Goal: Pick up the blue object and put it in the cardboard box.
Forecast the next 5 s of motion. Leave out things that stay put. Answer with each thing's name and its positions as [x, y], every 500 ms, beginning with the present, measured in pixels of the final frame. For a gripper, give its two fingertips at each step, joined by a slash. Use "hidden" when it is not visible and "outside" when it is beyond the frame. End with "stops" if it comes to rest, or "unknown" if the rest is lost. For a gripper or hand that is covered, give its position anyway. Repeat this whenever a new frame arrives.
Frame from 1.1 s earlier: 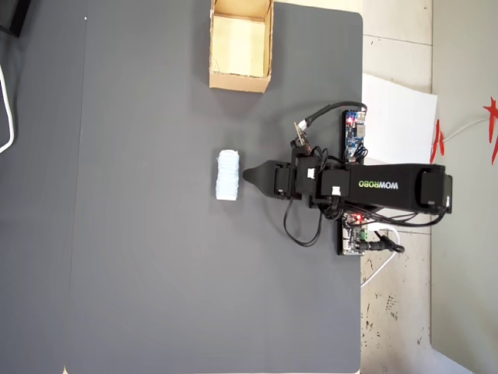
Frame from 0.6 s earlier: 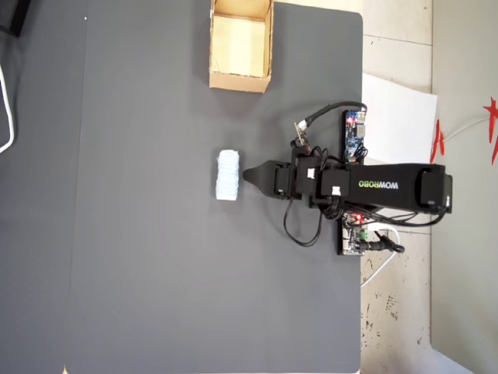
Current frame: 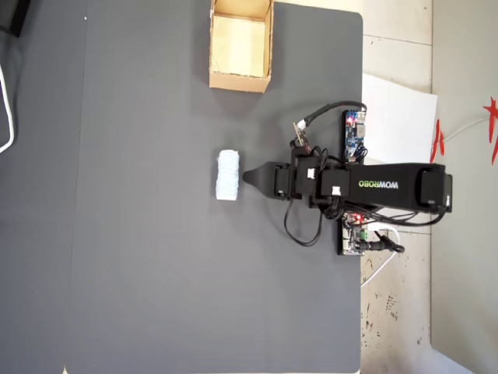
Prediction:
light blue yarn spool: [227, 175] [227, 175] [227, 175] [227, 175] [227, 175] [229, 176] [232, 172] [233, 141] [237, 77] [244, 45] [243, 55]
gripper: [241, 179]/[235, 174] [241, 179]/[235, 174] [240, 179]/[233, 174] [237, 178]/[225, 172] [224, 177]/[209, 171] [217, 176]/[200, 170] [208, 172]/[200, 167] [212, 151]/[208, 146] [223, 57]/[222, 50] [234, 23]/[230, 5] [217, 85]/[214, 73]

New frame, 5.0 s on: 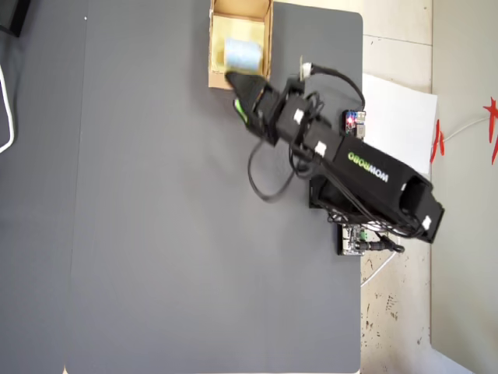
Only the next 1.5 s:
gripper: [217, 85]/[214, 73] [224, 156]/[220, 149] [239, 177]/[233, 171] [241, 178]/[234, 173]

